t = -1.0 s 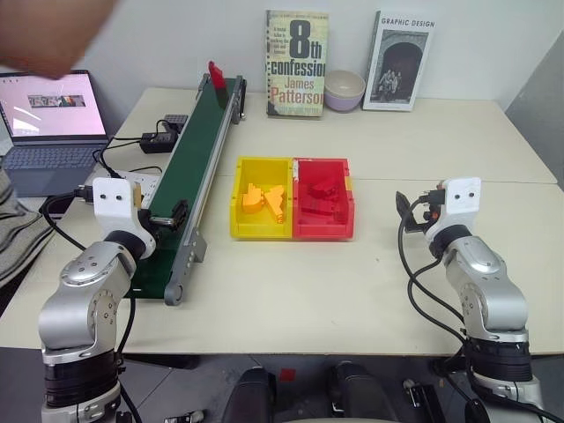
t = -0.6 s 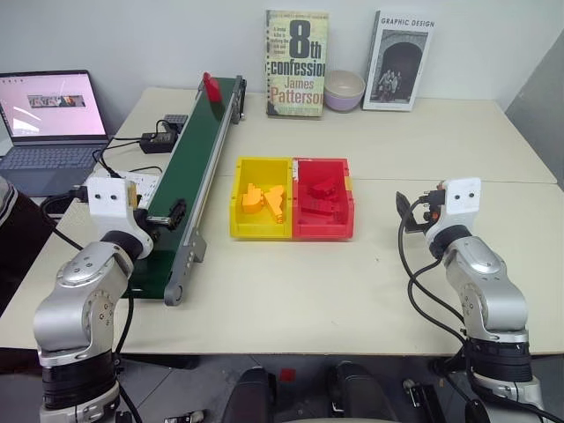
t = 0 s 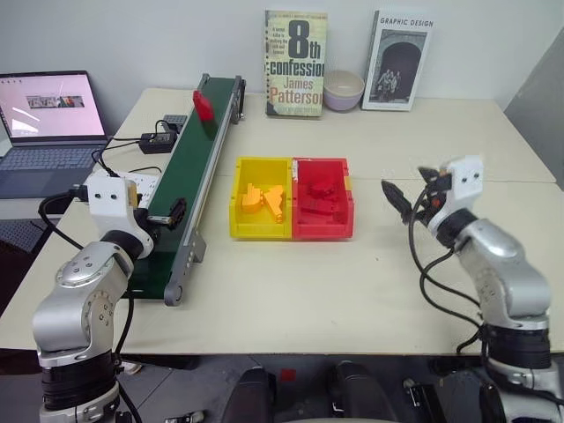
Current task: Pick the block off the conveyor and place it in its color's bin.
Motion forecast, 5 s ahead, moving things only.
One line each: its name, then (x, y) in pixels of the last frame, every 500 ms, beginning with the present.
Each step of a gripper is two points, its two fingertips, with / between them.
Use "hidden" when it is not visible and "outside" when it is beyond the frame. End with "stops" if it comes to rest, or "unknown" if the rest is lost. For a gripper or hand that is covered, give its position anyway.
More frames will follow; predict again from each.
red block: (203, 106) (196, 125) (187, 145) (176, 170) (161, 197) (158, 205) (192, 161) (270, 173) (301, 191) (314, 206) (317, 212)
left gripper: (133, 197)/(183, 198) (144, 189)/(191, 195) (141, 186)/(189, 190) (141, 187)/(188, 191) (142, 192)/(185, 196) (154, 189)/(182, 192) (208, 148)/(226, 155) (294, 167)/(302, 180) (317, 172)/(326, 193) (321, 162)/(334, 190) (305, 159)/(318, 191)
right gripper: (382, 181)/(418, 167) (324, 228)/(335, 190) (320, 229)/(330, 191) (315, 228)/(324, 188) (317, 231)/(326, 191) (320, 227)/(331, 186) (332, 214)/(348, 175) (347, 216)/(373, 181) (353, 218)/(381, 185) stops

